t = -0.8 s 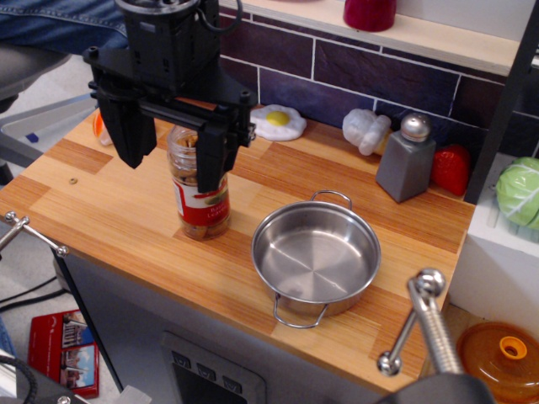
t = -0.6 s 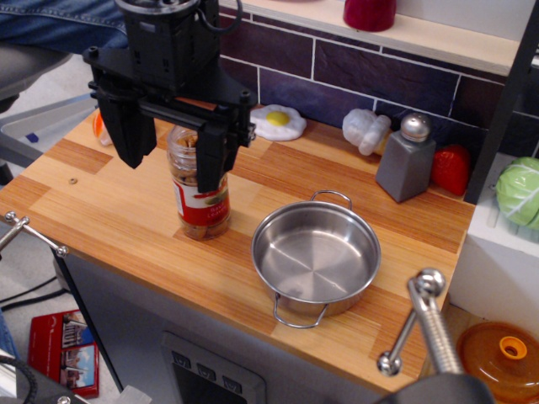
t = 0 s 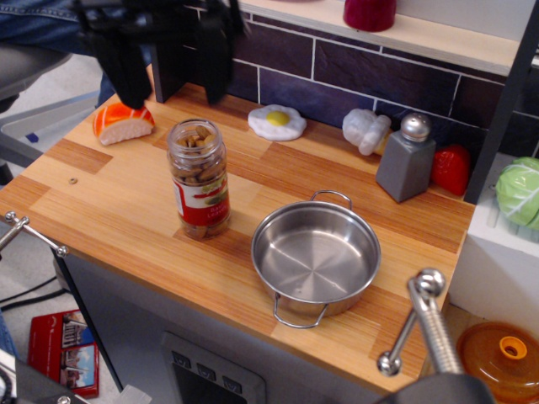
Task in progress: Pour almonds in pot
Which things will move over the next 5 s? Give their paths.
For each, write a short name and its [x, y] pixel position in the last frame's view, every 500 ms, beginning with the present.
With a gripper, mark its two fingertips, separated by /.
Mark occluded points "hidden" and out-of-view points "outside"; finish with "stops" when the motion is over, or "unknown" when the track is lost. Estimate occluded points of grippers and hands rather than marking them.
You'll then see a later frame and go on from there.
almond jar with red label: [200, 180] [200, 180] [200, 180] [200, 180] [206, 183] [217, 190] [230, 198] [240, 166] [267, 140] [297, 134] [299, 135]
black two-finger gripper: [136, 107]/[215, 101] [105, 105]/[173, 84] [97, 120]/[155, 89] [125, 154]/[176, 122] [161, 175]/[214, 141] [180, 197]/[240, 164] [195, 201]/[256, 171] [209, 171]/[264, 141] [240, 150]/[291, 121] [270, 154]/[322, 122] [271, 153]/[323, 122]

